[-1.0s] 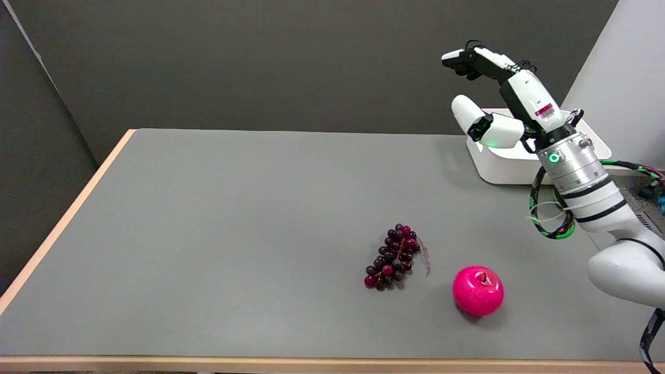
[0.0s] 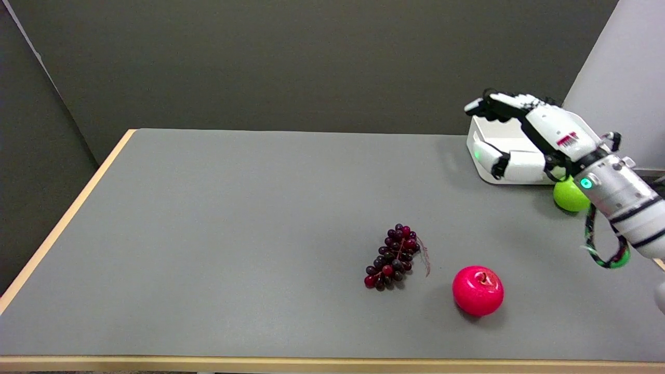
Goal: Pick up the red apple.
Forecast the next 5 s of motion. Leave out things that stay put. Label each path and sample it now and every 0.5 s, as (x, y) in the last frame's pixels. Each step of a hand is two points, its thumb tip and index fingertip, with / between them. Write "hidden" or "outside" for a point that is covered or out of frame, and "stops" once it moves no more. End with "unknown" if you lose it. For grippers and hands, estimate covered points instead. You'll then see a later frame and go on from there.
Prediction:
red apple: (478, 291) (478, 291) (478, 291) (478, 291) (478, 291) (478, 291) (478, 291) (478, 291) (478, 291) (484, 288) (487, 256)
white five-fingered robot hand: (476, 146)/(465, 109) (483, 191)/(473, 154) (475, 252)/(460, 205) (471, 291)/(458, 241) (478, 296)/(468, 245) (476, 299)/(466, 242) (475, 302)/(464, 240) (469, 314)/(459, 249) (465, 311)/(457, 250) (466, 313)/(473, 258) (466, 282)/(480, 231)

